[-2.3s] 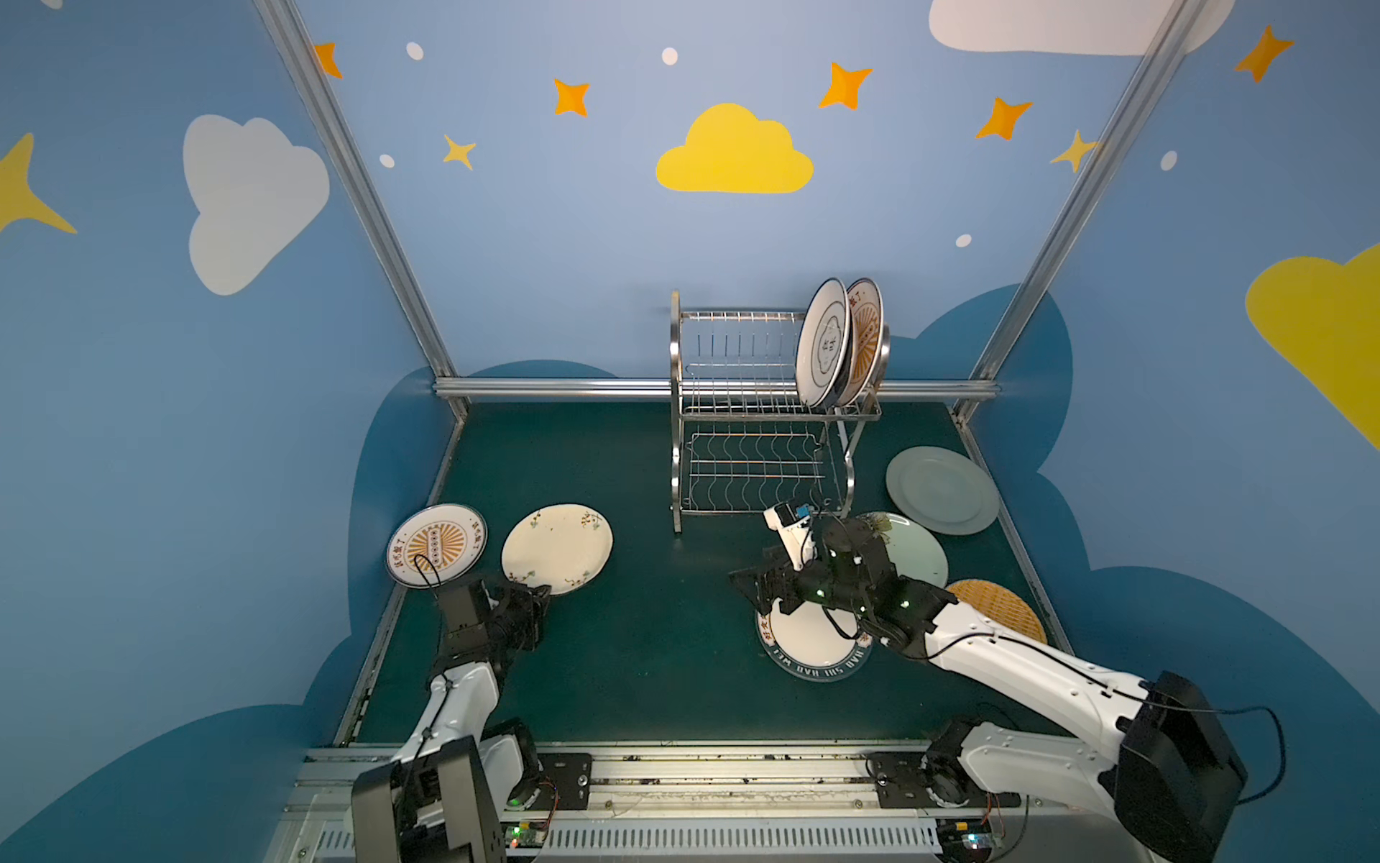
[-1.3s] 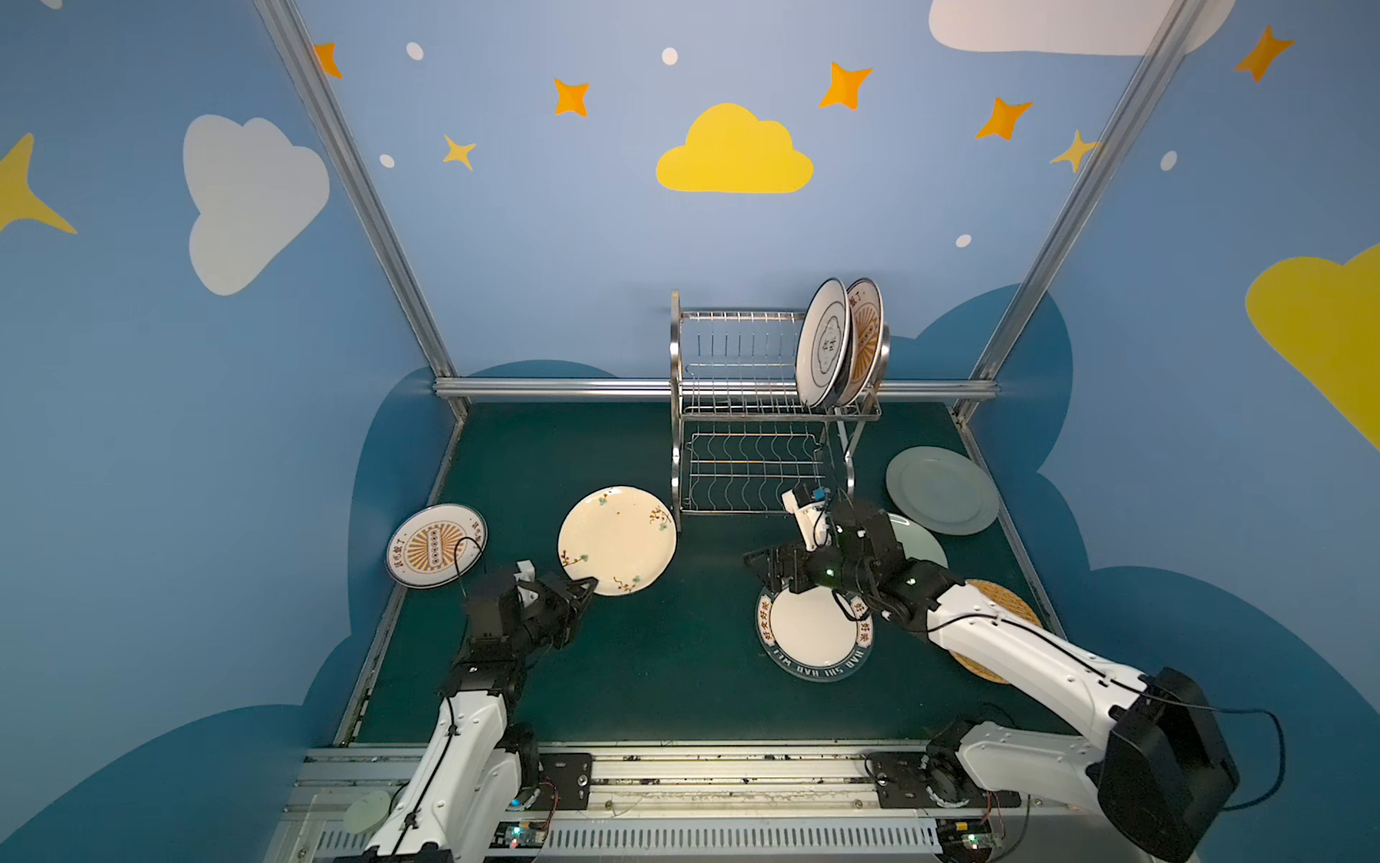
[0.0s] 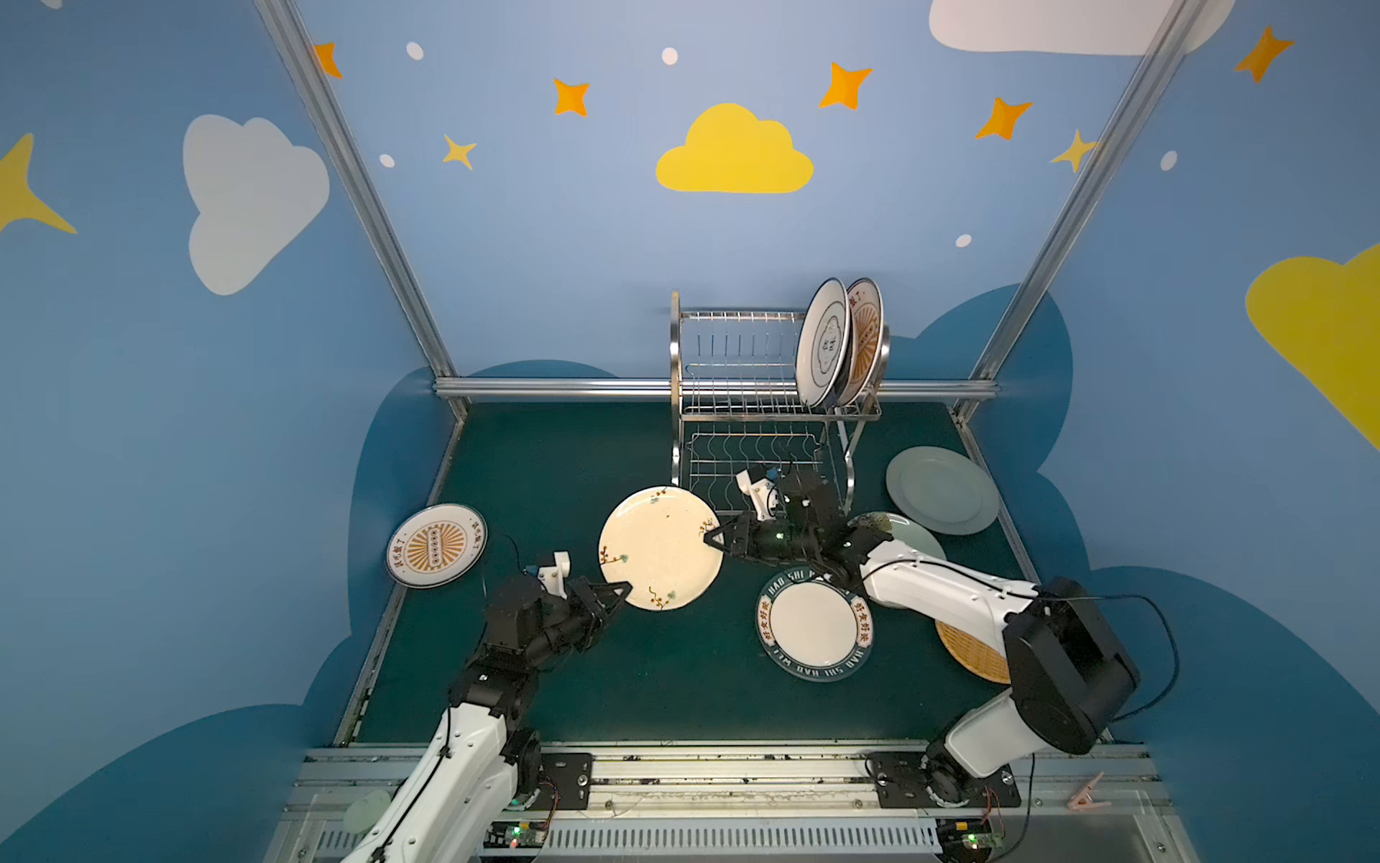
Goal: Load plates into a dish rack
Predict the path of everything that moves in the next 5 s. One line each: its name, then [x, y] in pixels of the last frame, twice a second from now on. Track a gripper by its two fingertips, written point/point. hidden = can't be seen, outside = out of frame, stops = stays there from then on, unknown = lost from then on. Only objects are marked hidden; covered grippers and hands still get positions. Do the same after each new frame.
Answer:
cream floral plate: [660, 548] [686, 552] [723, 547] [741, 501] [759, 413] [788, 339] [803, 329] stops
left gripper: [627, 583]/[630, 589] [626, 565]/[632, 572] [622, 544]/[632, 552] [618, 555]/[628, 564] [601, 567]/[612, 576] [593, 565]/[604, 573] stops
right gripper: [705, 533]/[707, 542] [729, 542]/[729, 548] [769, 539]/[769, 546] [793, 495]/[793, 502] [812, 415]/[812, 422] [829, 347]/[831, 353] [821, 336]/[825, 340] [811, 331]/[816, 333] [798, 334]/[804, 334] stops

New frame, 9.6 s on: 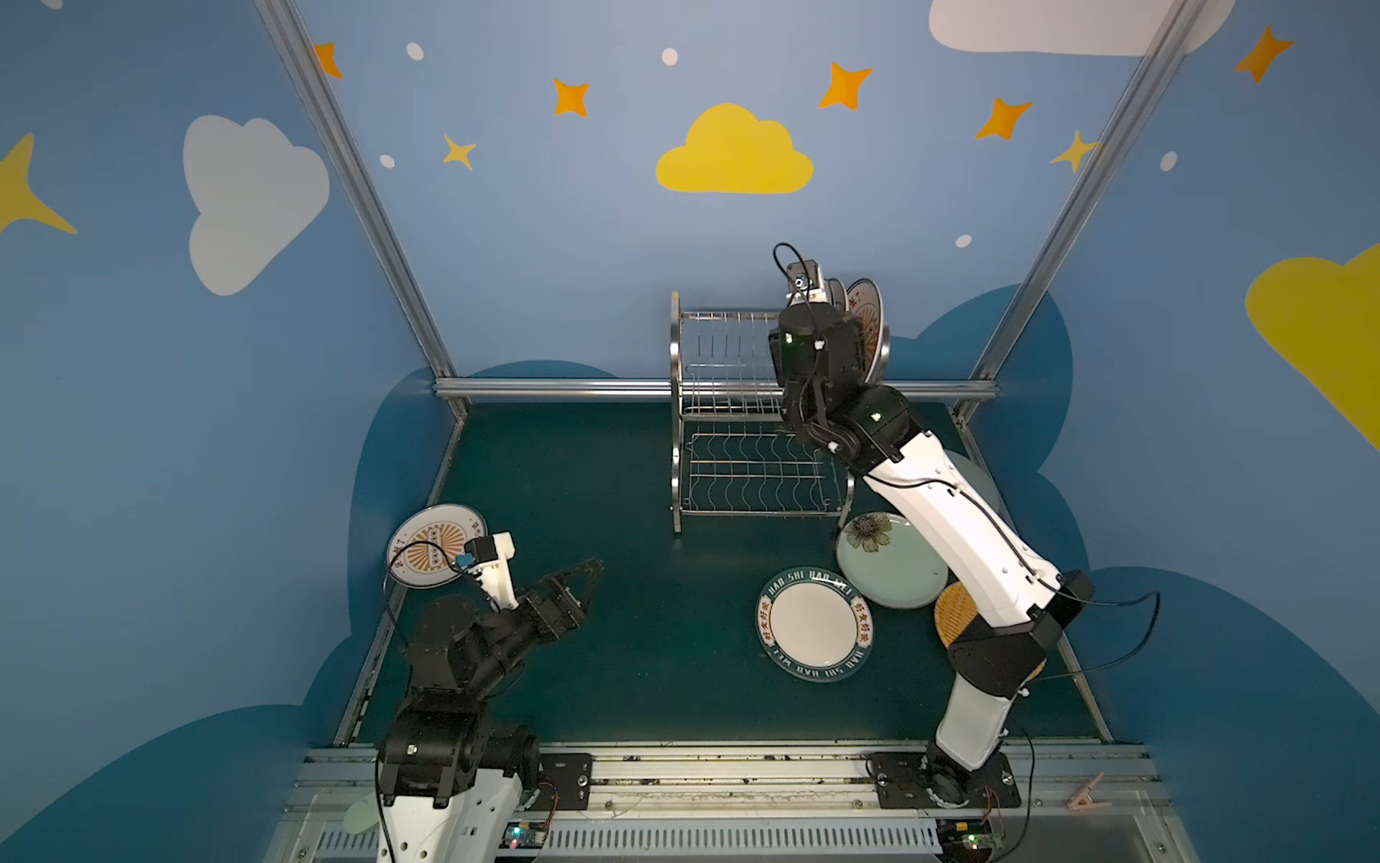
orange sunburst plate: [436, 546] [436, 546] [436, 546] [436, 546] [436, 546] [436, 546] [436, 543] [440, 533] [481, 483] [565, 479] [652, 496]
left gripper: [593, 559]/[604, 567] [593, 559]/[604, 567] [591, 552]/[602, 561] [564, 553]/[578, 567] [494, 555]/[503, 573] [447, 560]/[453, 579] [440, 559]/[444, 572] [440, 559]/[444, 565] [479, 516]/[481, 522] [543, 513]/[546, 520] [618, 518]/[619, 525]
right gripper: [776, 339]/[798, 339] [802, 362]/[822, 362] [798, 492]/[811, 503] [769, 569]/[776, 582] [754, 578]/[762, 591] [741, 586]/[749, 599] [737, 591]/[746, 602] [737, 591]/[746, 602] [737, 589]/[746, 600] [748, 580]/[757, 593] [784, 543]/[789, 557]

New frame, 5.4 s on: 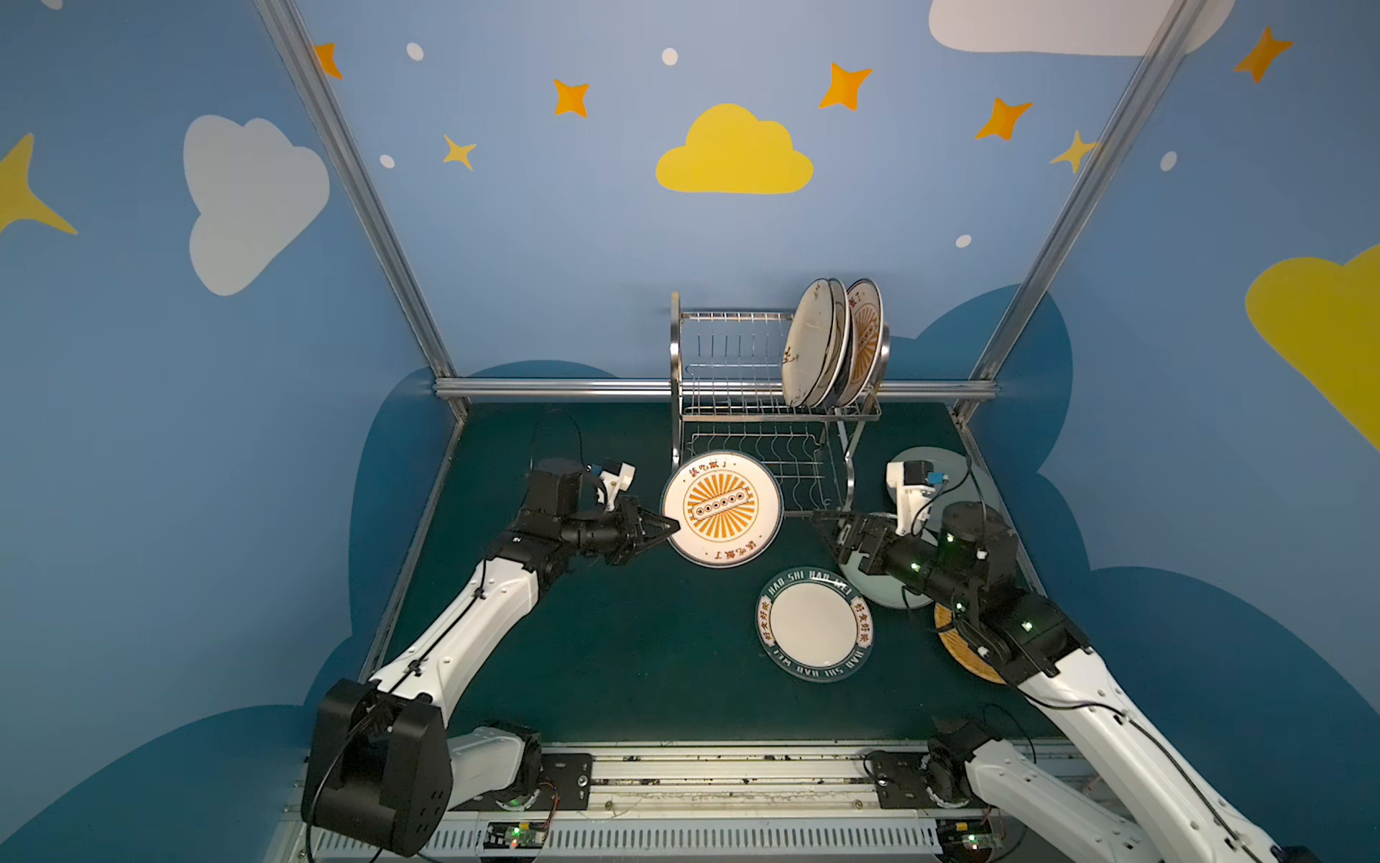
orange sunburst plate: [722, 509] [724, 510] [724, 510] [727, 516] [738, 507] [745, 435] [767, 334] [778, 308] [790, 327] [795, 339] [797, 348]
left gripper: [677, 522]/[677, 529] [681, 524]/[681, 531] [681, 523]/[681, 531] [682, 520]/[682, 530] [674, 502]/[674, 513] [657, 489]/[658, 500] stops
right gripper: [813, 513]/[815, 529] [769, 516]/[769, 525] [762, 516]/[762, 523] [767, 522]/[767, 529] [781, 513]/[781, 520] [792, 444]/[793, 450] [790, 373]/[794, 378] [765, 340]/[771, 341] [768, 343]/[774, 343] [772, 349]/[779, 349] [776, 353]/[782, 353]

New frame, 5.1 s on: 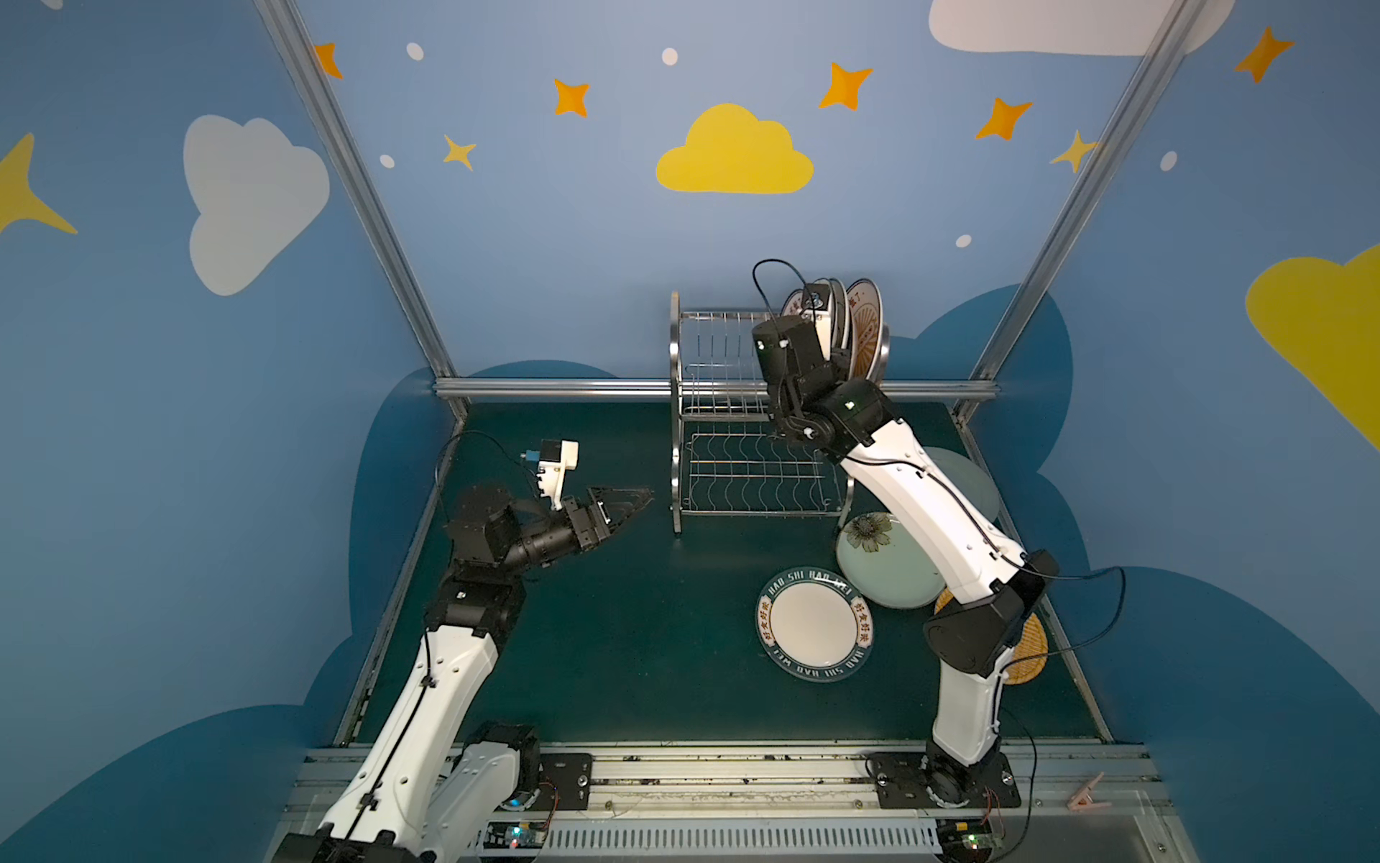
right gripper: [776, 354]/[783, 354] [770, 355]/[776, 355] [765, 354]/[771, 354] [761, 351]/[767, 351] [754, 351]/[760, 351] [747, 350]/[754, 350] [746, 356]/[753, 356] [755, 358]/[761, 358] [770, 358]/[776, 358] stops

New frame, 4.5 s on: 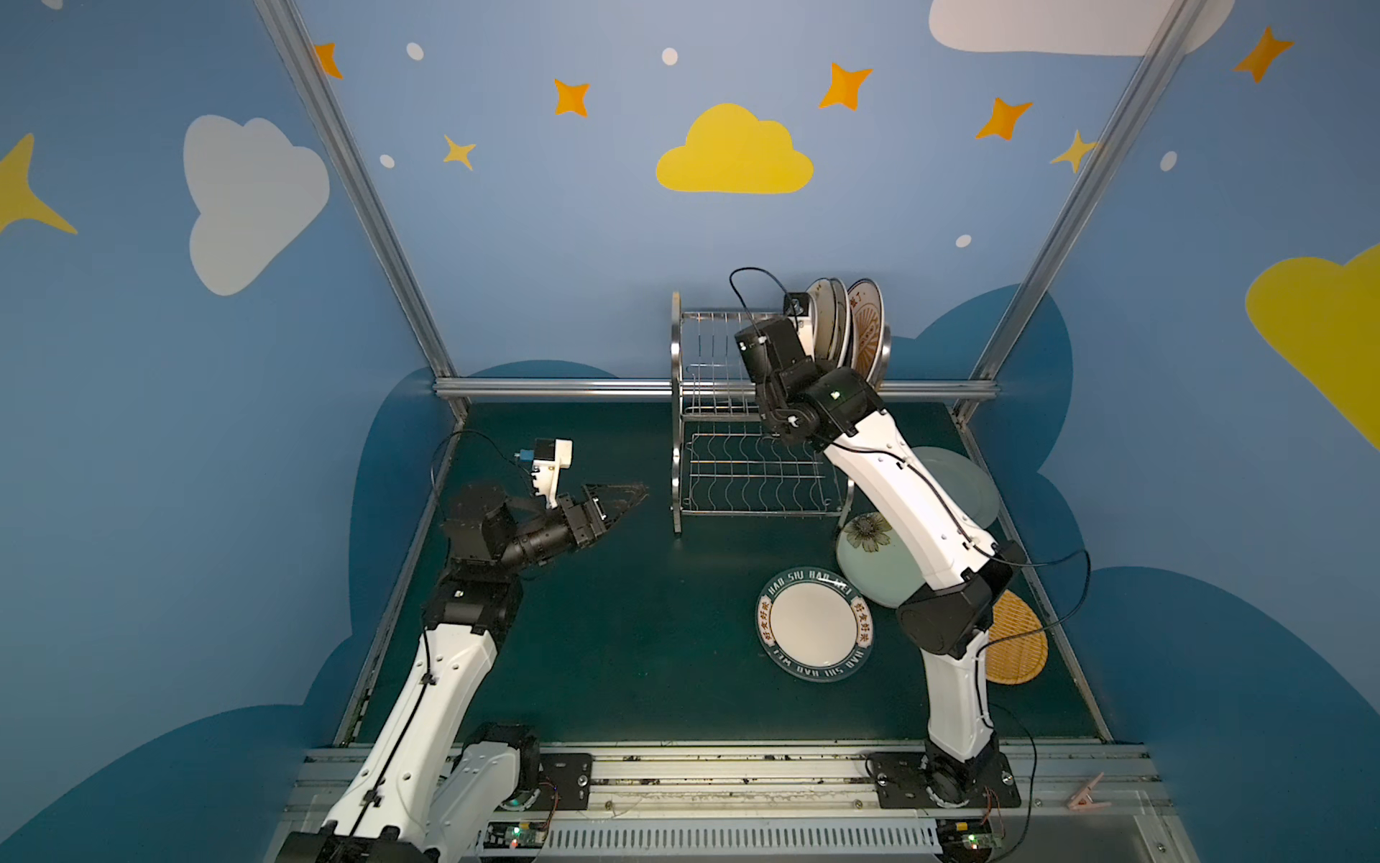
left gripper: [647, 485]/[649, 496] [647, 485]/[649, 496] [647, 485]/[649, 496] [646, 488]/[648, 499] [644, 492]/[648, 503] [643, 496]/[647, 506] [632, 529]/[640, 539] [627, 551]/[636, 560] stops
right gripper: [768, 358]/[778, 358] [761, 359]/[778, 356] [754, 360]/[778, 354] [796, 397]/[815, 398] [850, 443]/[860, 452] [903, 489]/[905, 507] [927, 498]/[920, 516] [956, 495]/[946, 514] [968, 501]/[964, 530] [968, 496]/[968, 529] [964, 496]/[966, 513]

